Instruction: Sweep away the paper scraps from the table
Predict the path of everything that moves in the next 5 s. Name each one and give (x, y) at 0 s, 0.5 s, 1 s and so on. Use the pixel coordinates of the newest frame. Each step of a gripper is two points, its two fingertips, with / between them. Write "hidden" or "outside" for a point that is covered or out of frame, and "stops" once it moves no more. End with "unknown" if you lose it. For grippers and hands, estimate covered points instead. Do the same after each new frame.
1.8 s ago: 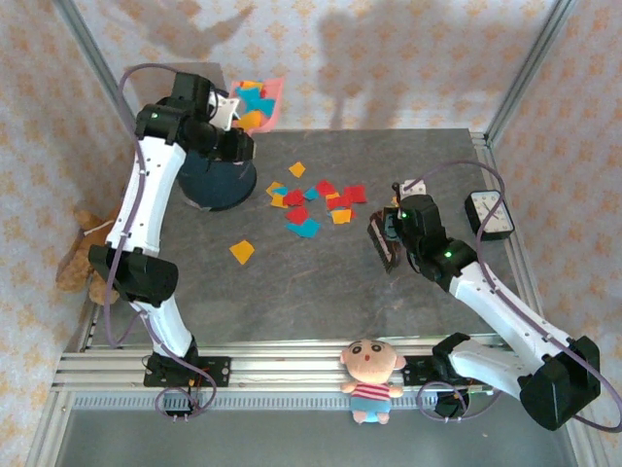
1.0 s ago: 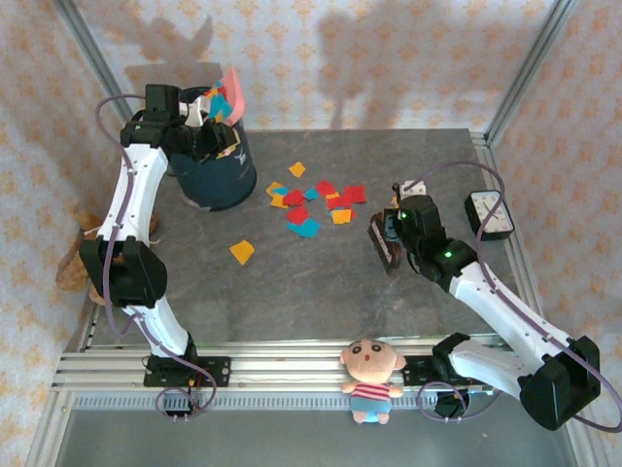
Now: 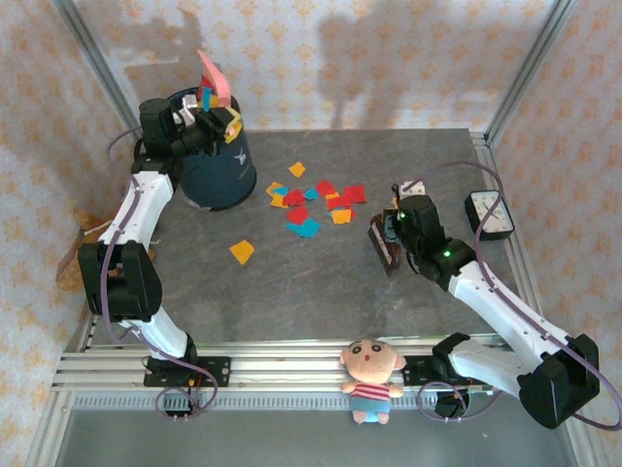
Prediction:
pink dustpan: (215, 86) (211, 85) (208, 84) (206, 83) (206, 87) (217, 113) (238, 150) (251, 166) (256, 169) (261, 172) (265, 179)
brown hand brush: (387, 240) (386, 241) (386, 241) (385, 241) (384, 234) (373, 213) (359, 197) (364, 203) (378, 220) (405, 206) (424, 188)
orange paper scrap: (212, 102) (204, 99) (197, 96) hidden hidden hidden hidden hidden hidden hidden hidden
orange paper scrap: (341, 216) (341, 216) (341, 216) (341, 216) (341, 216) (341, 216) (341, 216) (347, 223) (361, 242) (364, 245) (364, 245)
red paper scrap: (355, 194) (355, 194) (355, 194) (355, 194) (355, 194) (355, 194) hidden hidden hidden (380, 222) (380, 222)
red paper scrap: (338, 202) (338, 202) (338, 202) (338, 202) (338, 202) (338, 202) (338, 202) (344, 209) (357, 226) (361, 230) (362, 230)
red paper scrap: (325, 188) (325, 188) (325, 188) (325, 188) (325, 188) (325, 188) (325, 188) (327, 190) (333, 195) stops
robot's left gripper: (238, 121)/(238, 116) (237, 115)/(236, 110) (232, 107)/(229, 102) (231, 106)/(227, 101) (229, 114)/(229, 109) (234, 163)/(239, 161) (235, 199)/(241, 199) (244, 210)/(250, 210) (249, 214)/(254, 214) (253, 216)/(258, 217) (255, 223)/(260, 224)
robot's right gripper: (391, 211)/(398, 211) (391, 212)/(398, 211) (390, 212)/(397, 212) (390, 212)/(397, 212) (394, 207)/(401, 208) (397, 186)/(402, 189) (379, 166)/(384, 169) (388, 174)/(393, 178) (405, 197)/(410, 200) (419, 181)/(425, 184) (436, 168)/(443, 169)

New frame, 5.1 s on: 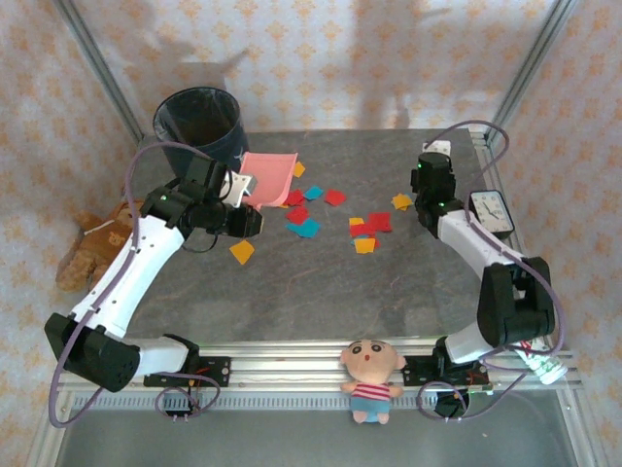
pink dustpan: (265, 181) (267, 188) (274, 194) (289, 212) (307, 245) (317, 268) (326, 268) (336, 262) (337, 260) (335, 258) (329, 260)
brown hand brush: (428, 185) (416, 185) (398, 202) (391, 215) (399, 217) (397, 218) (389, 220) (376, 224) (365, 232) (368, 236) (380, 231)
orange paper scrap: (364, 245) (364, 245) (363, 248) (363, 255) (363, 255) (363, 255) (362, 257) (361, 261) (357, 263) (343, 269) (336, 271)
orange paper scrap: (400, 201) (400, 201) (382, 213) (369, 226) (369, 226) (369, 226) (366, 231) (358, 244) (350, 248) (343, 250) (336, 253)
red paper scrap: (380, 222) (380, 222) (371, 230) (358, 238) (358, 238) (358, 238) (356, 243) (353, 256) (345, 263) (336, 268) (330, 270)
red paper scrap: (362, 230) (362, 230) (355, 233) (340, 238) (340, 238) (340, 238) (340, 241) (341, 246) (337, 258) (328, 265) (324, 268)
robot's left gripper: (254, 225)/(260, 226) (253, 230)/(258, 231) (258, 235)/(264, 236) (264, 250)/(269, 252) (274, 273)/(278, 277) (282, 292)/(286, 296) (292, 287)/(296, 291) (300, 281)/(304, 285) (303, 279)/(307, 282) (301, 278)/(305, 282) (294, 280)/(298, 284)
robot's right gripper: (433, 167)/(440, 168) (410, 163)/(417, 162) (392, 178)/(399, 176) (388, 186)/(395, 185) (401, 188)/(408, 187) (396, 189)/(403, 189) (388, 191)/(395, 190) (377, 195)/(383, 194) (369, 200)/(376, 199) (373, 204)/(380, 203) (384, 200)/(391, 199)

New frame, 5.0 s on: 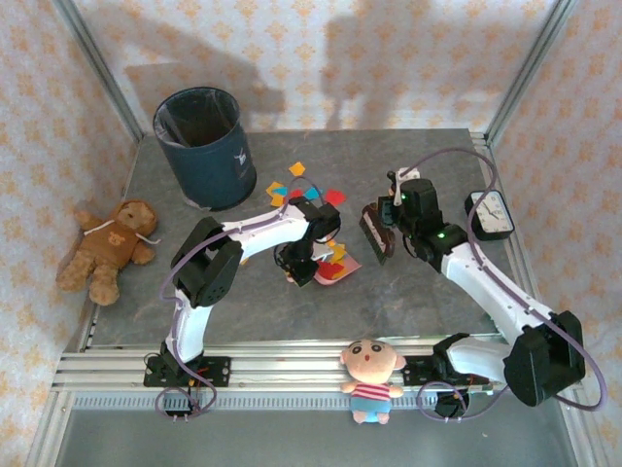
pink dustpan: (329, 260) (330, 260) (330, 260) (330, 260) (331, 258) (330, 234) (328, 204) (302, 147) (256, 107) (232, 92) (223, 85)
brown hand brush: (380, 231) (365, 231) (354, 234) (352, 237) (367, 232) (380, 231) (392, 231) (394, 232) (394, 236) stops
orange paper scrap: (336, 271) (336, 271) (336, 271) (335, 272) (338, 270) (337, 245) (336, 214) (314, 154) (268, 111) hidden hidden
orange paper scrap: (336, 253) (336, 253) (334, 255) (332, 254) (336, 252) (332, 226) (328, 194) (299, 136) (250, 103) (224, 97) (215, 96)
red paper scrap: (330, 270) (330, 270) (330, 270) (329, 269) (331, 267) (329, 243) (327, 213) (304, 156) (263, 113) (236, 96) (223, 90)
red paper scrap: (324, 268) (324, 268) (324, 268) (324, 268) (324, 266) (322, 243) (318, 216) (293, 159) (250, 123) hidden hidden
robot's left gripper: (294, 280)/(298, 284) (295, 280)/(299, 284) (295, 280)/(299, 284) (295, 280)/(299, 284) (297, 279)/(301, 282) (299, 271)/(302, 274) (298, 240)/(302, 243) (285, 190)/(290, 191) (253, 151)/(258, 150) (242, 133)/(245, 130) (238, 122)/(240, 118)
robot's right gripper: (384, 199)/(391, 199) (367, 199)/(374, 198) (355, 205)/(361, 203) (354, 207)/(360, 206) (371, 201)/(378, 200) (395, 201)/(403, 201) (400, 201)/(408, 201) (399, 202)/(406, 203) (399, 205)/(407, 206) stops

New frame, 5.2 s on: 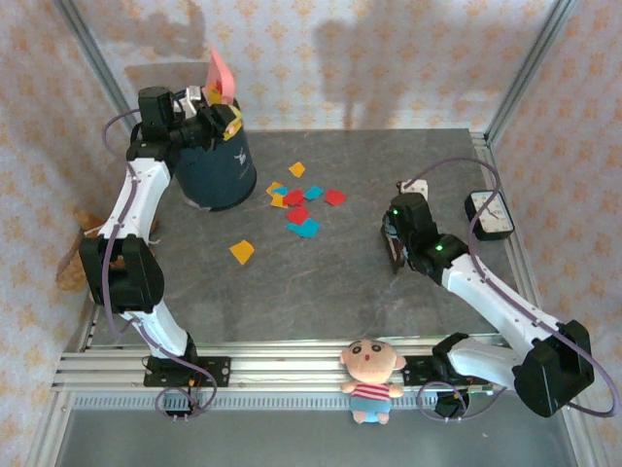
pink dustpan: (221, 83) (213, 75) (210, 81) (202, 85) (201, 83) (197, 86) (206, 142) (214, 162) (222, 173) (240, 179) (271, 199)
brown hand brush: (395, 240) (394, 242) (393, 242) (393, 241) (391, 241) (358, 235) (319, 208) (316, 200) (326, 205) (349, 216) (371, 219)
red paper scrap: (294, 197) (294, 197) (294, 197) (294, 197) (294, 197) (294, 197) (294, 197) (294, 197) (301, 203) (325, 214) (346, 221)
red paper scrap: (296, 215) (296, 215) (296, 215) (296, 215) (296, 215) (296, 215) (296, 215) (296, 215) (304, 220) (328, 233) (350, 238)
blue paper scrap: (305, 228) (305, 228) (305, 228) (305, 228) (305, 228) (305, 228) (305, 228) (305, 228) (313, 234) (337, 247) (358, 254)
orange paper scrap: (279, 200) (279, 200) (279, 200) (279, 200) (279, 200) (279, 200) (279, 200) (279, 200) (286, 204) (307, 213) (322, 219)
robot's left gripper: (239, 120)/(240, 116) (236, 107)/(235, 102) (235, 110)/(233, 105) (229, 109)/(226, 104) (228, 108)/(225, 103) (222, 127)/(223, 123) (215, 189)/(220, 188) (217, 211)/(222, 210) (221, 218)/(227, 217) (232, 222)/(237, 222) (253, 239)/(258, 240)
robot's right gripper: (398, 209)/(406, 209) (397, 210)/(404, 210) (397, 209)/(404, 210) (396, 209)/(404, 210) (395, 209)/(402, 210) (372, 204)/(378, 205) (341, 178)/(347, 180) (337, 166)/(341, 169) (351, 179)/(355, 182) (373, 188)/(379, 191) (384, 190)/(390, 193)

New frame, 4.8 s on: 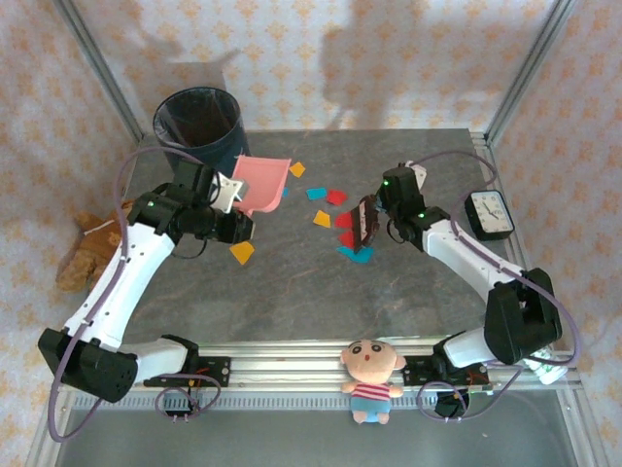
pink dustpan: (258, 186) (290, 219) (310, 249) (317, 264) (322, 267) (328, 262) (328, 261) (320, 258) (317, 255) stops
brown hand brush: (366, 221) (379, 217) (397, 228) (395, 234) (381, 235) (366, 239) (370, 243) (374, 226) (372, 212) (363, 219) (356, 235)
red paper scrap: (345, 220) (347, 221) (348, 222) (348, 222) (348, 222) (348, 221) (348, 221) (348, 221) (346, 221) (338, 229) (329, 239)
red paper scrap: (349, 238) (351, 238) (351, 238) (351, 238) (351, 238) (340, 240) (338, 240) hidden hidden hidden (328, 246)
blue paper scrap: (358, 254) (358, 254) (358, 254) (358, 254) (356, 254) (346, 255) (340, 259) (333, 256) (330, 253) (329, 250) (323, 255)
robot's left gripper: (245, 230)/(250, 231) (265, 254)/(270, 257) (275, 277)/(279, 281) (282, 283)/(285, 287) (287, 283)/(290, 287) (292, 277)/(295, 281) (291, 275)/(294, 279) (284, 274)/(287, 278) stops
robot's right gripper: (386, 191)/(392, 194) (389, 185)/(396, 187) (403, 199)/(411, 199) (394, 207)/(402, 206) (379, 207)/(386, 206) (367, 210)/(374, 208) (373, 213)/(379, 212) (375, 197)/(382, 196) (368, 185)/(375, 183) (353, 191)/(360, 189) (349, 208)/(355, 205)

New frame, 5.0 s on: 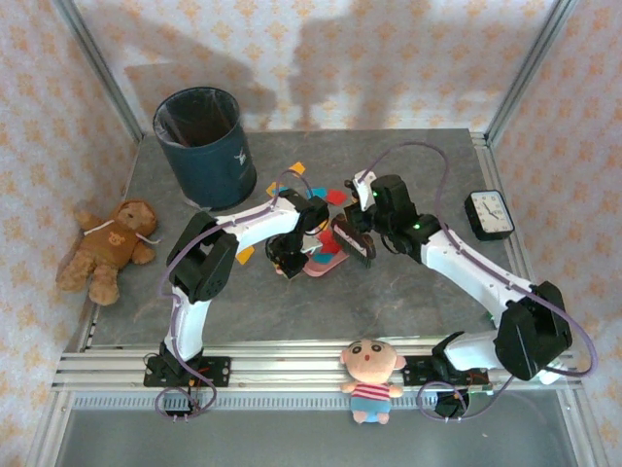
pink dustpan: (317, 253) (312, 251) (308, 248) (306, 245) (308, 242) (310, 240) (312, 242) (313, 246) (315, 250) (314, 240) (312, 227)
brown hand brush: (356, 236) (358, 233) (357, 218) (355, 197) (346, 199) (339, 218) (338, 225) (339, 224) (340, 224) (352, 224) (366, 224)
red paper scrap: (334, 197) (334, 197) (334, 197) (334, 197) (324, 204) (314, 215) (314, 222) (316, 226) (318, 231) (316, 221) (312, 209)
red paper scrap: (328, 239) (323, 241) (319, 240) (316, 237) (318, 233) (320, 235) (321, 239) (322, 244) (323, 248) (321, 239) (318, 227)
red paper scrap: (328, 246) (323, 248) (318, 247) (315, 244) (317, 240) (317, 241) (317, 245) (318, 250) (319, 254) (317, 245) (315, 233)
blue paper scrap: (323, 255) (316, 256) (312, 254) (310, 251) (312, 247) (312, 248) (313, 252) (314, 257) (315, 261) (313, 252) (311, 240)
orange paper scrap: (322, 221) (322, 221) (322, 221) (322, 221) (320, 221) (316, 225) (316, 230) (319, 234) (321, 239) (317, 228) (312, 216)
robot's right gripper: (349, 208)/(355, 205) (355, 205)/(361, 203) (363, 192)/(370, 190) (355, 168)/(362, 166) (335, 176)/(341, 173) (328, 196)/(334, 193) (335, 202)/(340, 199) (348, 198)/(354, 196) (338, 194)/(344, 192) (337, 202)/(343, 200) (362, 187)/(369, 186)

